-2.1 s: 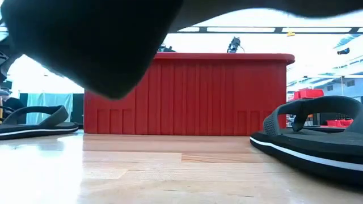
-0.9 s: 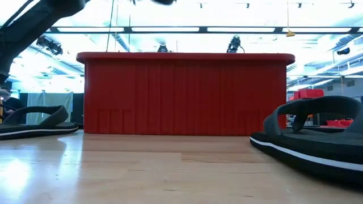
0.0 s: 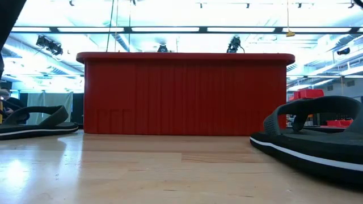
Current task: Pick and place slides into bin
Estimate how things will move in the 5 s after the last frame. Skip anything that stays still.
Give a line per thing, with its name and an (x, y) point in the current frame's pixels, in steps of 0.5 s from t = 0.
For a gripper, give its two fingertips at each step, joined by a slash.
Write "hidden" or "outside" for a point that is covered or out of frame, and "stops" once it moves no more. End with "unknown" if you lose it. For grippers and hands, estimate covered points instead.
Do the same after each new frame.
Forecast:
black slide sandal: hidden hidden hidden hidden (333, 1) (320, 2) hidden hidden hidden hidden hidden

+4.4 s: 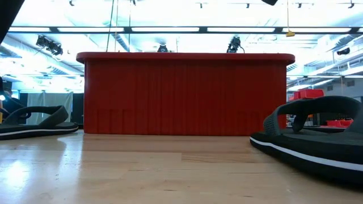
black slide sandal: hidden hidden hidden (351, 129) (349, 128) (343, 126) (338, 127) (338, 127) (326, 127) (299, 126) (306, 95)
black flip-flop with white stripe: (318, 142) (318, 142) (318, 142) (318, 142) (314, 142) (292, 140) (269, 136) (269, 136) (247, 135) (188, 132) (184, 132)
robot's right gripper: outside outside outside outside outside (324, 93)/(332, 107) outside outside outside (351, 109)/(355, 122) (352, 56)/(352, 57)

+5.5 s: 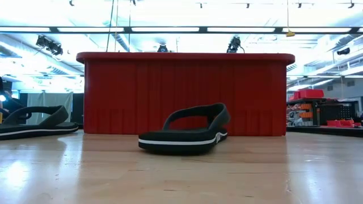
robot's left gripper: outside outside outside outside (191, 1)/outside (172, 58)/(175, 55) (164, 101)/(168, 98) (168, 94)/(171, 92) (154, 103)/(158, 101) (141, 107)/(154, 104) (137, 107)/(147, 104)

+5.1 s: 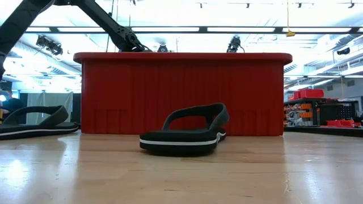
black flip-flop with white stripe: (184, 133) (184, 133) (184, 133) (184, 133) (184, 133) (176, 133) (170, 133) (181, 134) (177, 134) (170, 62) (161, 12)
robot's left gripper: (138, 107)/(147, 105) (140, 106)/(150, 103) (179, 54)/(183, 46) outside (172, 31)/(179, 22) (165, 121)/(182, 121) (190, 118)/(203, 115) (205, 112)/(226, 103) (209, 127)/(227, 122) (231, 61)/(231, 60) outside
robot's right gripper: outside outside outside (262, 16)/(262, 27) (296, 45)/(298, 58) (292, 39)/(294, 53) (293, 38)/(293, 53) (293, 38)/(292, 52) (293, 38)/(292, 52) (295, 36)/(293, 51) outside

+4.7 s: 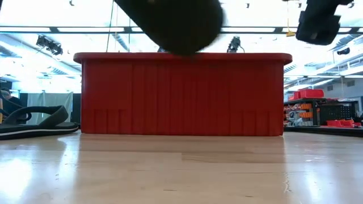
black flip-flop with white stripe: (167, 14) (157, 11) hidden hidden hidden hidden hidden hidden hidden hidden hidden
robot's left gripper: outside outside (195, 68)/(195, 68) (208, 105)/(208, 105) (218, 103)/(218, 103) (213, 103)/(217, 103) (215, 63)/(221, 60) (188, 2)/outside outside (48, 40)/(59, 41) (40, 100)/(52, 103)
robot's right gripper: (306, 20)/(301, 38) outside outside/(285, 4) outside/(287, 7) outside/(285, 8) outside/(285, 8) outside/(286, 9) outside/(287, 8) outside/(288, 8) outside/(289, 11) outside/(288, 10)

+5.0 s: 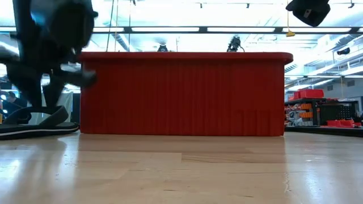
black flip-flop with white stripe: (35, 125) (35, 125) (34, 127) hidden (145, 10) hidden hidden hidden hidden hidden hidden
robot's left gripper: (40, 100)/(52, 103) (44, 117)/(63, 121) (65, 120)/(66, 121) outside outside (162, 75)/(162, 75) (159, 87)/(159, 87) (156, 88)/(157, 88) (167, 73)/(168, 73) (163, 76)/(165, 76) (164, 74)/(164, 74)

